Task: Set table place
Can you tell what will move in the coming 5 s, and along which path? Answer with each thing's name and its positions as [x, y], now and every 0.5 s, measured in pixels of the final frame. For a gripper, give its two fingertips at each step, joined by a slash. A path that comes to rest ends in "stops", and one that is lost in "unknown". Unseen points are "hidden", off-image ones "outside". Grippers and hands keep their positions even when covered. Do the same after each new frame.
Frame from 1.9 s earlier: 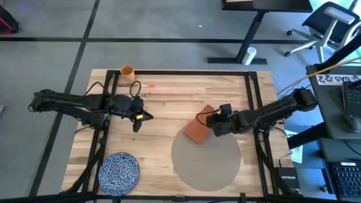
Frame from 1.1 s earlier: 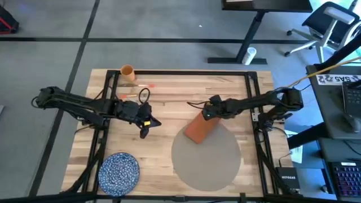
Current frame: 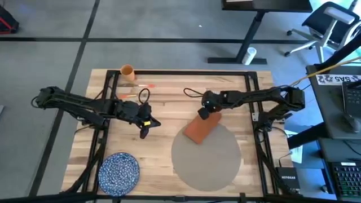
folded rust-orange napkin: [202, 124] [202, 124] [200, 125] [199, 122] [199, 121] [199, 121] [198, 120] [196, 118] stops
left gripper: [160, 125]/[161, 123] [160, 125]/[161, 123] [160, 125]/[161, 123] [160, 125]/[161, 123] [160, 124]/[161, 123] [161, 124]/[161, 122] [161, 123]/[161, 121] [161, 122]/[161, 121] [161, 121]/[162, 120] [164, 118]/[165, 116] [173, 112]/[174, 111]
right gripper: [210, 113]/[204, 108] [209, 113]/[205, 110] [206, 114]/[203, 112] [203, 110]/[202, 109] [202, 110]/[198, 106] [202, 111]/[198, 107] [201, 109]/[197, 106] [199, 106]/[196, 103] [196, 101]/[192, 97] [195, 96]/[190, 92] [197, 101]/[193, 97]

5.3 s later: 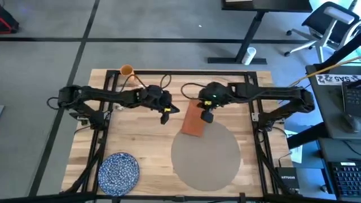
folded rust-orange napkin: [196, 117] [196, 117] [196, 117] [195, 116] [195, 116] [191, 116] [189, 118] [187, 119] [185, 120] [181, 125] [178, 129]
left gripper: [179, 112]/[180, 110] [185, 115]/[187, 112] [187, 116]/[191, 111] [188, 116]/[191, 112] [189, 116]/[190, 113] [187, 116]/[188, 115] [185, 118]/[186, 116] [183, 119]/[184, 118] [181, 121]/[183, 119] [179, 127]/[180, 126] [177, 134]/[178, 131]
right gripper: [199, 108]/[197, 104] [204, 110]/[203, 108] [205, 111]/[204, 108] [205, 111]/[204, 108] [205, 111]/[204, 108] [205, 111]/[204, 108] [206, 111]/[205, 108] [206, 111]/[205, 108] [206, 111]/[205, 108] [209, 109]/[208, 106] [212, 107]/[211, 104]

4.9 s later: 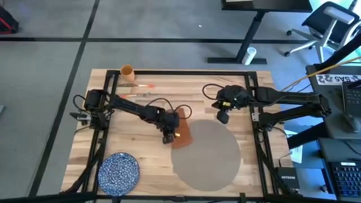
folded rust-orange napkin: [178, 129] [177, 130] [177, 130] [177, 130] [174, 130] [171, 130] [168, 130] [167, 130] [165, 130] stops
left gripper: [177, 134]/[178, 132] [175, 133]/[178, 128] [175, 120]/[177, 116] [170, 133]/[173, 127] [168, 130]/[170, 125] [167, 126]/[168, 123] [165, 122]/[166, 120] [167, 126]/[168, 122] [162, 126]/[163, 123] [161, 128]/[163, 124] [163, 141]/[166, 137]

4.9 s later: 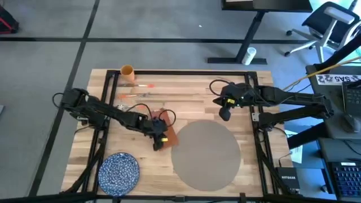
folded rust-orange napkin: [164, 129] [160, 131] [156, 135] [154, 135] stops
round grey placemat: [206, 155] [206, 155] [206, 155] [206, 155] [206, 155] [204, 151] [202, 147] [200, 142] [199, 140] stops
left gripper: [164, 140]/[168, 136] [158, 145]/[160, 142] [155, 145]/[157, 143] [157, 136]/[158, 134] [159, 127]/[160, 125] [160, 127]/[161, 125] [160, 129]/[162, 128] [161, 132]/[162, 130] stops
right gripper: [213, 103]/[212, 100] [213, 103]/[212, 100] [212, 106]/[210, 104] [208, 115]/[206, 112] [204, 123]/[202, 121] [201, 122]/[199, 120] [198, 119]/[196, 117] [195, 116]/[193, 114] [192, 113]/[190, 111] [193, 118]/[191, 115] [190, 122]/[188, 120]

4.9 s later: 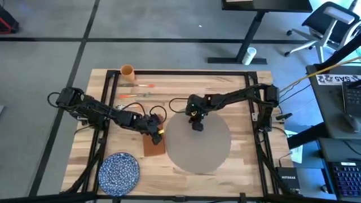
left gripper: [162, 132]/[163, 130] [163, 132]/[164, 131] [163, 134]/[164, 132] [161, 139]/[163, 136] [159, 144]/[162, 141] [157, 148]/[161, 144] [155, 151]/[160, 147] [154, 152]/[157, 149] [153, 151]/[155, 149] [152, 147]/[154, 146] [153, 148]/[154, 146]
right gripper: [191, 123]/[188, 121] [189, 119]/[187, 118] [186, 117]/[184, 115] [177, 119]/[175, 117] [168, 121]/[166, 119] [163, 123]/[160, 120] [162, 122]/[160, 120] [162, 121]/[160, 119] [161, 121]/[160, 119] [161, 119]/[159, 118] [161, 116]/[160, 114]

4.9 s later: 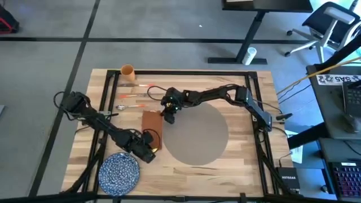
left gripper: [153, 148]/[155, 146] [152, 147]/[154, 145] [151, 149]/[156, 145] [151, 153]/[157, 147] [148, 136]/[152, 131] [145, 120]/[148, 114] [142, 105]/[143, 98] [138, 89]/[138, 81] [136, 75]/[129, 65] [141, 74]/[130, 65] [140, 74]/[129, 66]
right gripper: [161, 116]/[160, 114] [161, 116]/[160, 114] [162, 117]/[160, 114] [160, 115]/[153, 112] [157, 113]/[149, 111] [161, 104]/[155, 100] [164, 95]/[160, 90] [167, 88]/[164, 81] stops

